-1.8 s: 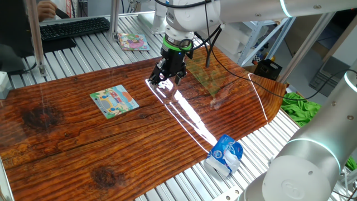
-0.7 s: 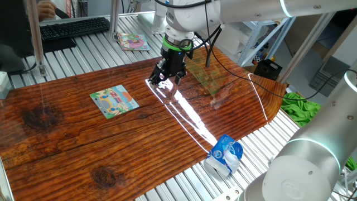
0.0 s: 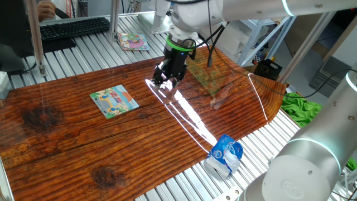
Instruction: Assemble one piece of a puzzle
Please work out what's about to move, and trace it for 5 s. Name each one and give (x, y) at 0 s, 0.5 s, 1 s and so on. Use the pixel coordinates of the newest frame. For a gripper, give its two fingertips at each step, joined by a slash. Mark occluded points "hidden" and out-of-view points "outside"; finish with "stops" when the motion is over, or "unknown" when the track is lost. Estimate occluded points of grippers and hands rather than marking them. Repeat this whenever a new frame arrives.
gripper: (156, 90)/(173, 87) (161, 90)/(167, 89) (164, 90)/(164, 90) (164, 92)/(164, 92) (164, 93)/(164, 93) (163, 92)/(163, 92) (161, 88)/(161, 88) (162, 87)/(162, 87) (163, 85)/(163, 85) stops

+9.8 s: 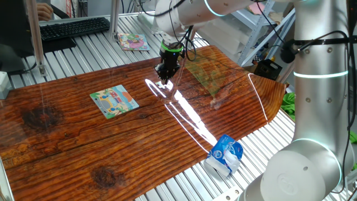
gripper: (164, 84)/(164, 84) (160, 86)/(167, 84) (158, 87)/(168, 84) (156, 85)/(166, 82) (157, 86)/(166, 82) (158, 86)/(167, 83) (158, 88)/(167, 84) stops

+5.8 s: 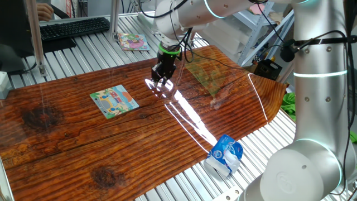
small jigsaw puzzle piece: (159, 84) (156, 84) (151, 83) (145, 84) (138, 86) (135, 86) (133, 87) stops
gripper: (156, 86)/(163, 84) (151, 85)/(158, 84) (145, 85)/(152, 84) (139, 86)/(147, 85) (134, 88)/(141, 87) (129, 90)/(137, 89) stops

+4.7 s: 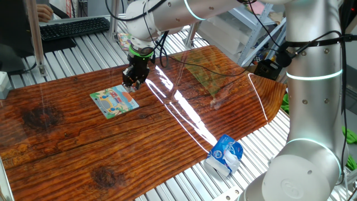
small jigsaw puzzle piece: (133, 88) (133, 88) (132, 88) (131, 88) (126, 89) (120, 90) (116, 91) (114, 93) stops
gripper: (129, 91)/(136, 89) (129, 91)/(135, 89) (129, 91)/(135, 89) (127, 91)/(135, 89) (118, 92)/(126, 90) (113, 94)/(121, 92) (110, 96)/(118, 94) (109, 96)/(117, 94) stops

